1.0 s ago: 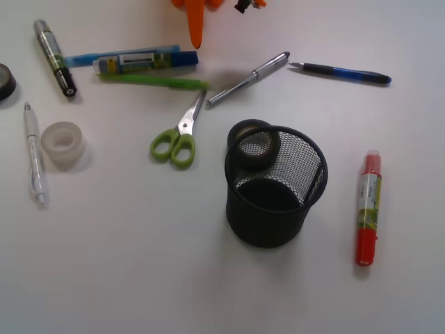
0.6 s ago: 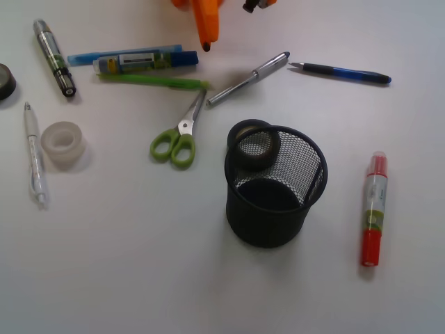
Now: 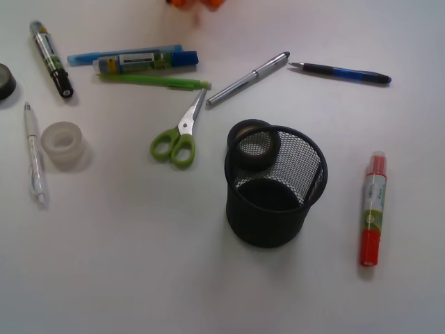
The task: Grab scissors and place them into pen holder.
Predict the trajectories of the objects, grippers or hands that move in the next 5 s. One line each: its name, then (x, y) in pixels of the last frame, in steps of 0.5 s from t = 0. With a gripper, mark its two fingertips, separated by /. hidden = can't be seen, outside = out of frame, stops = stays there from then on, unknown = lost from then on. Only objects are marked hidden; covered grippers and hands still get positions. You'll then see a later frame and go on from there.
green-handled scissors: (179, 135) (179, 135) (179, 135) (179, 135) (179, 135) (179, 141) (168, 141) (82, 105) (253, 6) (332, 24) hidden
orange gripper: outside (140, 113)/(182, 106) (152, 132)/(182, 131) (157, 138)/(179, 143) (161, 144)/(181, 149) (161, 152)/(181, 157) (149, 153)/(172, 157) (60, 105)/(89, 111) outside (326, 24)/(352, 14) outside

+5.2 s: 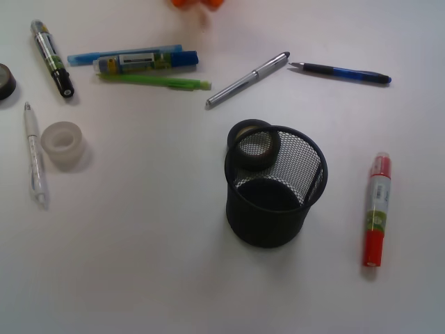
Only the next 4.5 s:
green-handled scissors: hidden (265, 6) (289, 38) (280, 97) (260, 174) (259, 180) stops
black mesh pen holder: (273, 186) (273, 186) (273, 186) (269, 182) (255, 169) (261, 171) stops
orange gripper: outside outside outside (254, 67)/(298, 50) (206, 72)/(295, 51) (202, 70)/(283, 65) outside outside (217, 49)/(216, 46) (210, 55)/(209, 51)

